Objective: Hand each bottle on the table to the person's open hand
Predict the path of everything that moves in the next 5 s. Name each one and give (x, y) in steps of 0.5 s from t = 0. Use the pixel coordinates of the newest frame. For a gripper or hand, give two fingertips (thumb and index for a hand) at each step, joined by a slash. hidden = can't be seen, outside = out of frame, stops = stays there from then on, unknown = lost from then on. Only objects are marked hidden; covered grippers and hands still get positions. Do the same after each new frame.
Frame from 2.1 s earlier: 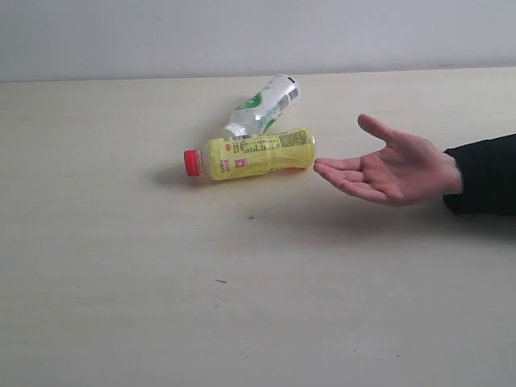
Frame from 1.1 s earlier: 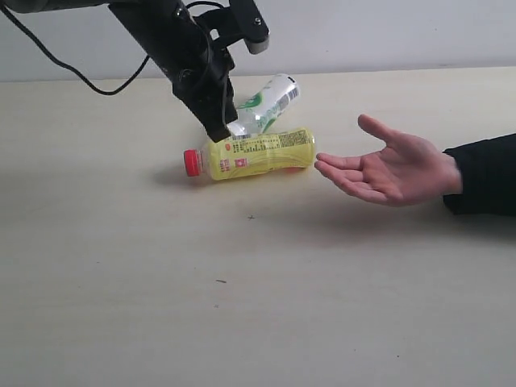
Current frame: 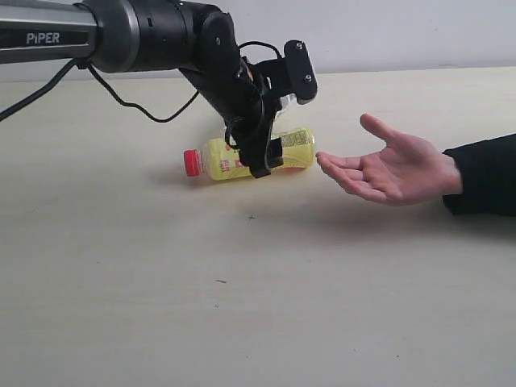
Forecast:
yellow bottle with red cap: (252, 156) (252, 156) (250, 162) (250, 162) (250, 162) (247, 163) (245, 158) (244, 151) (242, 141) (237, 120) (232, 99)
white bottle with green label: (263, 108) (263, 108) (265, 111) (276, 114) (276, 114) (276, 115) (278, 116) (280, 117) (282, 118) (287, 120) (291, 122)
robot's left gripper: (269, 122)/(277, 165) (267, 129)/(276, 171) (264, 146)/(271, 186) (264, 147)/(271, 185) (264, 147)/(271, 185) (261, 149)/(267, 188) (261, 142)/(268, 181) (258, 145)/(265, 183) (257, 128)/(265, 168) (249, 78)/(274, 115) (231, 66)/(263, 100)

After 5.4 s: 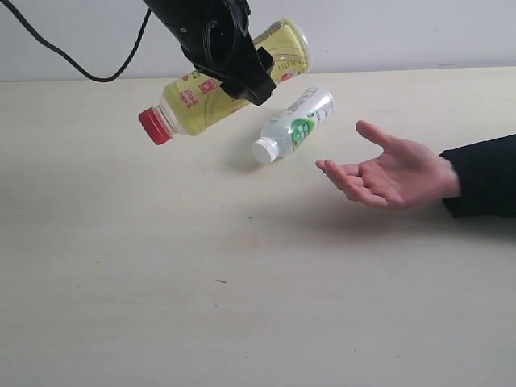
yellow bottle with red cap: (228, 82) (274, 97) (389, 114) (439, 133) (420, 149) (411, 159) (402, 168) (397, 175) stops
person's hand: (359, 124)/(317, 163) (359, 125)/(317, 163) (359, 126)/(317, 164) (360, 129)/(319, 166) (362, 132)/(322, 169) (366, 136)/(324, 173) (369, 140)/(327, 177) (371, 143)/(328, 180) (372, 144)/(329, 181) (373, 145)/(327, 182) (371, 144)/(324, 182)
robot's left gripper: (231, 66)/(263, 100) (246, 95)/(287, 117) (394, 102)/(465, 94) (420, 138)/(476, 104) (395, 142)/(446, 112) (377, 151)/(428, 126) (368, 158)/(418, 135) (371, 174)/(421, 152) (370, 174)/(421, 154) (364, 176)/(427, 152) (363, 174)/(427, 152)

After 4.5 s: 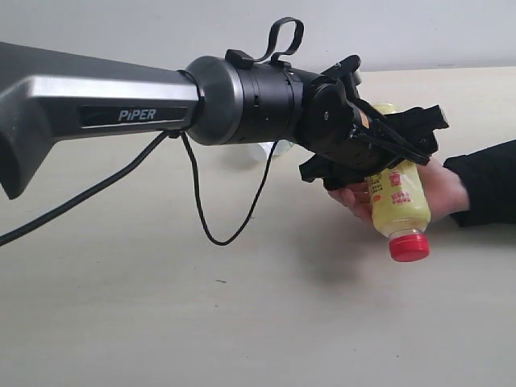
yellow bottle with red cap: (395, 180) (393, 177) (395, 175) (408, 163) (425, 147) hidden hidden hidden hidden hidden hidden
person's hand: (373, 145)/(327, 182) (371, 144)/(324, 182) (372, 141)/(325, 173) (383, 131)/(347, 147) (400, 119)/(377, 122) outside outside outside outside outside outside
robot's left gripper: (364, 176)/(427, 152) (363, 174)/(427, 152) (354, 152)/(419, 129) (332, 105)/(402, 84) (235, 40)/(238, 40) (132, 67)/(133, 68) (78, 167)/(79, 167) (42, 188)/(43, 188) outside outside outside

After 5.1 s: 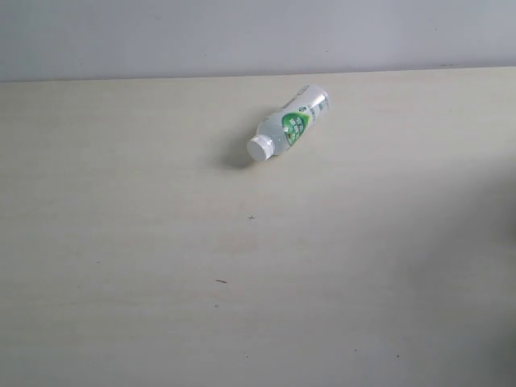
person's hand: outside outside (356, 106)/(314, 156) (354, 101)/(307, 152) (356, 99)/(308, 147) (356, 98)/(309, 143) (356, 99)/(309, 143) (356, 100)/(309, 145) (355, 103)/(309, 147) stops
robot's left gripper: outside outside outside outside (123, 36)/(123, 36) (205, 78)/(213, 82) (254, 81)/(284, 95) (266, 85)/(302, 108) (268, 102)/(302, 125) (272, 106)/(305, 129) (270, 124)/(301, 145)

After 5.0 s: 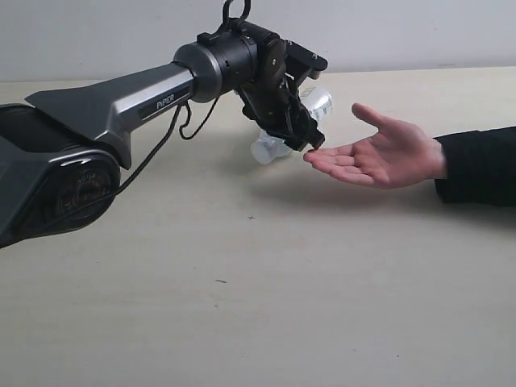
white bottle with green label: (293, 125) (278, 77) (315, 93) (362, 167) (381, 157) (375, 157) (378, 158) (379, 158) (377, 157) (392, 138) (463, 60)
person's hand: (354, 107)/(309, 151) (354, 108)/(309, 151) (354, 110)/(310, 146) (363, 119)/(316, 153) (367, 123)/(321, 157) (368, 126)/(323, 160) (368, 126)/(323, 160) (368, 127)/(322, 157) (368, 126)/(320, 147) (378, 109)/(333, 123) (428, 36)/(396, 43)
robot's left gripper: (270, 124)/(301, 145) (251, 80)/(290, 97) (291, 97)/(344, 112) (333, 182)/(394, 180) (360, 172)/(413, 159) (355, 178)/(406, 166) (352, 179)/(411, 165) (349, 171)/(412, 157) (345, 126)/(410, 118) (301, 71)/(302, 71) (195, 90)/(196, 90)

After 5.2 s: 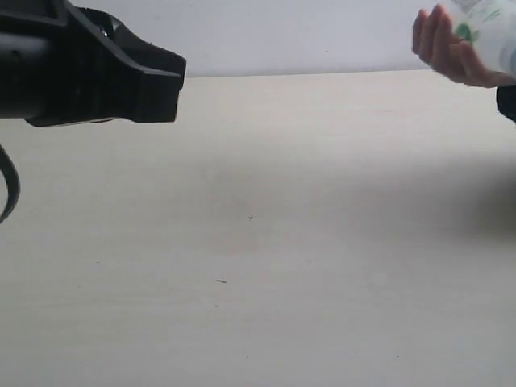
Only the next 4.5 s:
robot's left gripper: (174, 73)/(175, 73) (108, 135)/(109, 135) outside outside outside stops

